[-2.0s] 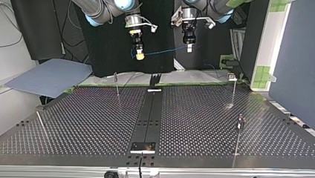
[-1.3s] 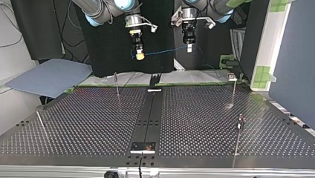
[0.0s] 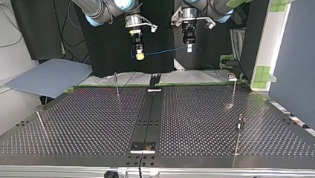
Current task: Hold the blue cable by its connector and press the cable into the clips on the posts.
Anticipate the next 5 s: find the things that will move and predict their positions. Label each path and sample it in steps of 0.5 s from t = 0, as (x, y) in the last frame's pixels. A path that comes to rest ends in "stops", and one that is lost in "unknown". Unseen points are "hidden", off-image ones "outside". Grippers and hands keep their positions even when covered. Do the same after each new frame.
blue cable: (181, 48) (181, 48) (181, 48) (181, 47) (181, 46) (181, 45) (181, 44) (181, 49) (182, 53) (184, 58) (189, 65)
robot's left gripper: (190, 51) (190, 51) (190, 51) (190, 51) (190, 51) (191, 48) (191, 48) (191, 48) (195, 53) (204, 64) (209, 74)
robot's right gripper: (141, 56) (141, 56) (141, 56) (141, 56) (141, 56) (141, 56) (140, 49) (137, 43) (137, 53) (140, 68) (140, 80)

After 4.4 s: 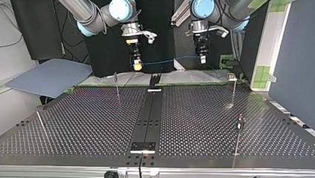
blue cable: (183, 58) (188, 64) (193, 71) (200, 73) (203, 74) (209, 80) (225, 98) (236, 113) (232, 107) (229, 104) (229, 111)
robot's left gripper: (204, 62) (208, 73) (218, 84) (237, 88) (239, 83) (249, 92) (262, 104) (277, 124) (270, 126) (263, 125) (264, 131)
robot's right gripper: (139, 66) (140, 79) (145, 89) (158, 94) (168, 101) (168, 112) (169, 114) (166, 115) (167, 115) (168, 113) (164, 118)

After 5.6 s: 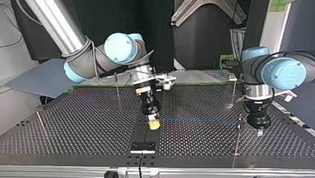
robot's left gripper: (261, 135) (263, 141) (263, 143) (263, 144) (265, 137) (262, 123) (246, 102) (245, 96) (247, 104) stops
robot's right gripper: (156, 123) (153, 131) (158, 132) (159, 137) (159, 135) stops

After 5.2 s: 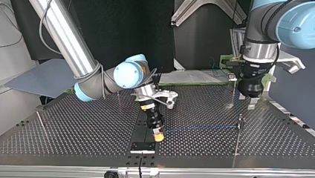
robot's left gripper: (247, 103) (255, 102) (233, 103) (217, 116) (201, 122) (212, 117) (210, 120) (210, 117) (215, 125) (218, 133) (220, 135)
robot's right gripper: (161, 134) (161, 134) (156, 133) (156, 133) stops

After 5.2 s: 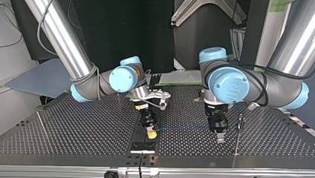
blue cable: (222, 127) (222, 128) (222, 124) (221, 120) (219, 116) (217, 113) (215, 109) (212, 107) (209, 105) (206, 104) (203, 103)
robot's left gripper: (219, 136) (224, 136) (219, 131) (204, 118) (183, 97) (175, 83) (173, 81) (169, 76) (165, 76) (160, 72) (153, 69)
robot's right gripper: (154, 132) (154, 132) (153, 127) (145, 115) (142, 105) (139, 96) (136, 88) (129, 79) (122, 63) (115, 56) (107, 57)

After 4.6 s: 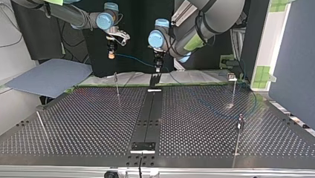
blue cable: (206, 104) (202, 103) (198, 102) (195, 101) (190, 100) (190, 99) (190, 99) (190, 100) (190, 103) (190, 100) (190, 104)
robot's left gripper: (159, 71) (152, 68) (146, 67) (140, 62) (134, 67) (133, 68) (133, 71) (132, 74) (132, 76) (134, 70) (132, 72)
robot's right gripper: (113, 55) (105, 59) (93, 66) (88, 67) (80, 67) (79, 68) (82, 66) (81, 69) stops

